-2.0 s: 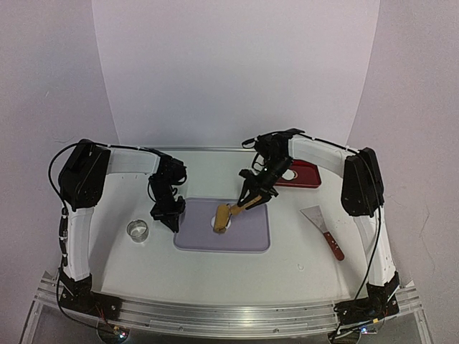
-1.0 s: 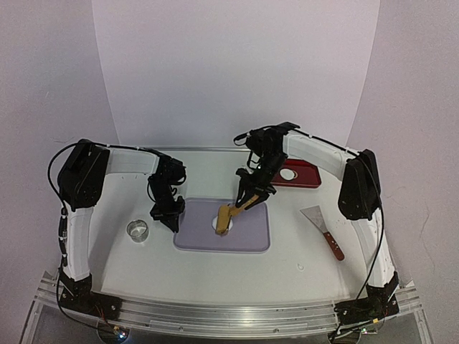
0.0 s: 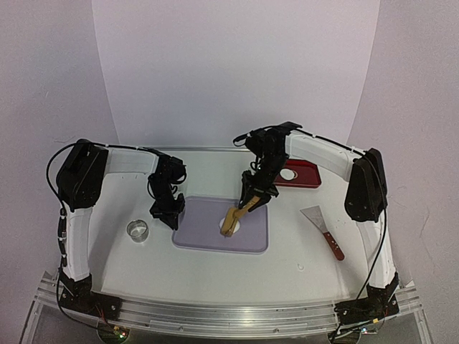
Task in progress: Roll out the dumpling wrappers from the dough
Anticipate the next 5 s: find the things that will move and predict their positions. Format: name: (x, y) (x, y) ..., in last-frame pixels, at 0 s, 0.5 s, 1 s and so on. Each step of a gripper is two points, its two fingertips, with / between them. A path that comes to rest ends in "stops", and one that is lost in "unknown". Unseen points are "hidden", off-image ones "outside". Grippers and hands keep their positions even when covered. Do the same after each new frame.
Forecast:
wooden dough roller: (236, 216) (235, 216) (232, 215) (226, 214) (223, 213) (219, 212) (214, 212) (210, 211) (208, 210) (211, 211) (215, 209)
white dough piece: (229, 225) (228, 226) (226, 225) (221, 224) (216, 223) (213, 222) (210, 221) stops
right gripper: (240, 208)/(249, 211) (238, 208)/(248, 211) (236, 208)/(245, 211) (231, 206)/(239, 210) (226, 205)/(236, 209) (223, 204)/(231, 209) (217, 204)/(226, 208) (211, 204)/(220, 208) (210, 205)/(220, 209) (214, 207)/(223, 210) (218, 204)/(227, 208)

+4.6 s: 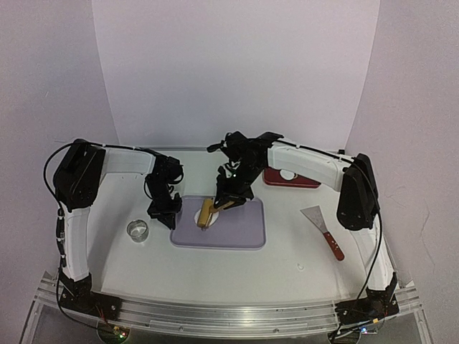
wooden dough roller: (212, 211) (217, 208) (222, 206) (223, 208) (220, 211) (216, 213) (217, 213) (218, 213) (212, 212) (207, 211) (203, 211)
right gripper: (214, 207)/(224, 210) (219, 203)/(229, 207) (224, 199)/(234, 203) (225, 199)/(234, 205) (221, 202)/(230, 208) (217, 204)/(226, 210) (219, 205)/(228, 211) (221, 206)/(229, 211) (216, 205)/(224, 210) (211, 205)/(220, 209) (207, 204)/(216, 208)

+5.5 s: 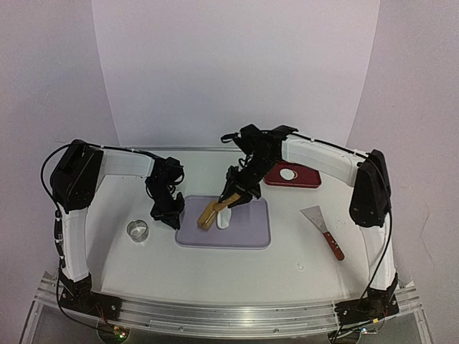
wooden dough roller: (215, 211) (198, 191) (224, 208) (229, 212) (231, 216) (229, 216) (228, 215) (225, 214) (222, 214) (221, 215) (218, 213)
white dough piece: (223, 218) (217, 219) (217, 220) (217, 221) (218, 221) (216, 220) (214, 220) (213, 219) stops
right gripper: (219, 202)/(228, 207) (204, 184)/(212, 190) (226, 200)/(236, 205) (231, 205)/(240, 207) (233, 208)/(243, 211) (231, 207)/(240, 211) (229, 206)/(239, 210) (226, 205)/(236, 210) (222, 205)/(232, 210) (221, 207)/(232, 211) (218, 204)/(228, 209)

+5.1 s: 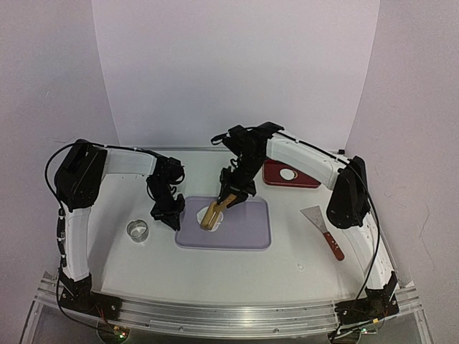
wooden dough roller: (217, 212) (214, 198) (211, 205) (210, 211) (215, 211) (217, 212) (222, 213) (226, 213) (231, 213) (233, 212) (230, 211)
right gripper: (217, 204)/(227, 208) (217, 191)/(227, 196) (214, 199)/(223, 203) (214, 204)/(223, 209) (220, 205)/(229, 210) (224, 207)/(232, 211) (230, 207)/(237, 212) (235, 208)/(241, 213) (239, 207)/(246, 212) (240, 205)/(248, 210) (234, 203)/(243, 207)

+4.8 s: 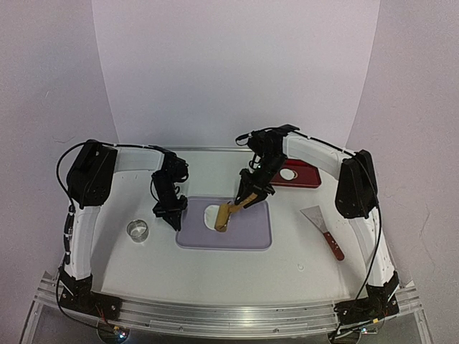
wooden dough roller: (231, 211) (228, 211) (224, 210) (218, 208) (208, 204) (201, 203) (201, 203) (218, 209) (241, 217) (257, 213) (259, 206)
white dough piece: (217, 218) (215, 218) (213, 217) (209, 215) (203, 212) (198, 208) (199, 206) (213, 209) (232, 214) (246, 219) (246, 218)
right gripper: (235, 204)/(244, 208) (232, 203)/(240, 206) (228, 202)/(236, 206) (220, 199)/(228, 204) (211, 196)/(219, 202) (203, 195)/(211, 201) (204, 196)/(212, 201) (221, 201)/(231, 205) (243, 207)/(253, 209) (258, 203)/(268, 204) (261, 195)/(272, 196)

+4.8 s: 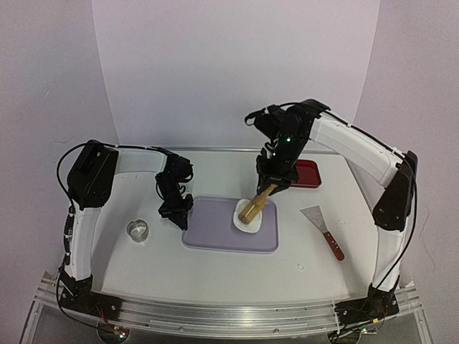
wooden dough roller: (255, 204) (265, 209) (245, 213) (244, 212) (247, 212) (244, 210) (243, 210) (240, 208) stops
white dough piece: (247, 216) (243, 222) (242, 222) (243, 222) (244, 221) (242, 221) (241, 220) (239, 220) (238, 219) stops
right gripper: (258, 193)/(269, 195) (266, 198)/(277, 199) (247, 201)/(257, 204) (244, 201)/(254, 203) (247, 201)/(257, 203) (246, 200)/(256, 202) (245, 199)/(255, 201) (242, 198)/(252, 200) stops

